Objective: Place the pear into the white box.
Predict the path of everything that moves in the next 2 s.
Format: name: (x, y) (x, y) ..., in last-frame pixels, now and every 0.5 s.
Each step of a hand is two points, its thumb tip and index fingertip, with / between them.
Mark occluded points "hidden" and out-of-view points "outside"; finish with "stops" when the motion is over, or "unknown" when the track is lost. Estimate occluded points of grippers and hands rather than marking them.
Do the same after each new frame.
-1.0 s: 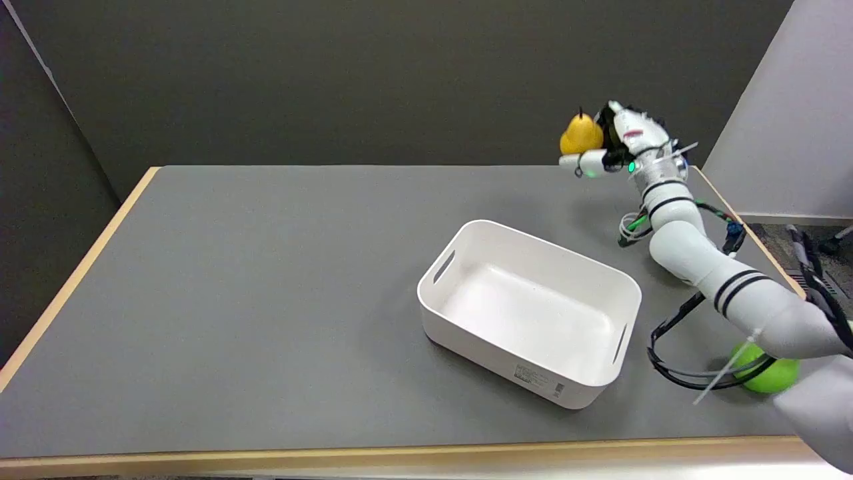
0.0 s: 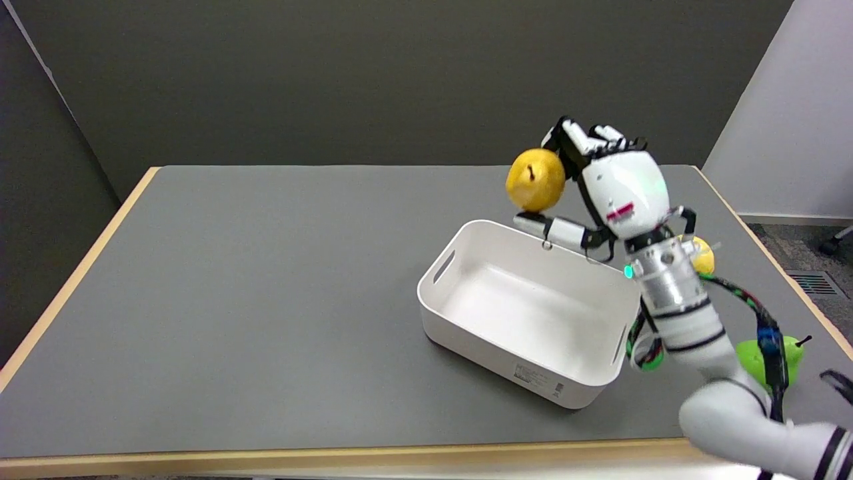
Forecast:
yellow pear: (536, 180) (529, 230) (527, 253) (530, 249) (532, 261)
white robot hand: (516, 219)/(544, 143) (509, 268)/(538, 193) (507, 290)/(536, 216) (512, 278)/(540, 202) (522, 264)/(545, 175)

